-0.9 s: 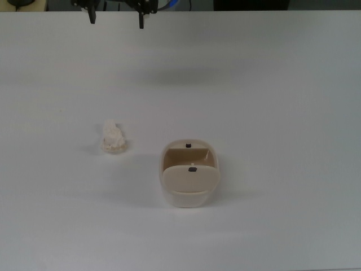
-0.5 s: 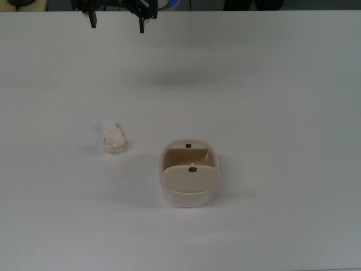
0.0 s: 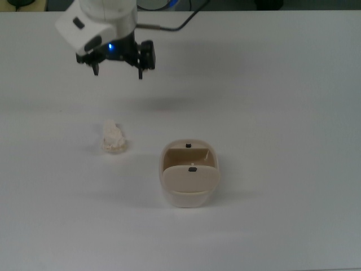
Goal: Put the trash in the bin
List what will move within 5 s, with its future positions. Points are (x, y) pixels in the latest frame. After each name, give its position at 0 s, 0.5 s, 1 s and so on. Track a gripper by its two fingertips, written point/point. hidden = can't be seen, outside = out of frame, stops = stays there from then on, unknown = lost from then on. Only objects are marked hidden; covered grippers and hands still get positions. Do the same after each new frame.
crumpled white tissue: (114, 138) (114, 138) (114, 140) (113, 146) (120, 143) (151, 138) hidden (186, 165) (184, 165) stops
gripper: (100, 72)/(141, 76) (99, 115)/(134, 118) (106, 139)/(129, 140) (115, 149)/(124, 149) (117, 146)/(118, 146) (163, 138)/(164, 137) (193, 155)/(202, 153) (169, 144)/(200, 140) (125, 73)/(166, 73) (106, 27)/(150, 31) (98, 26)/(142, 30)

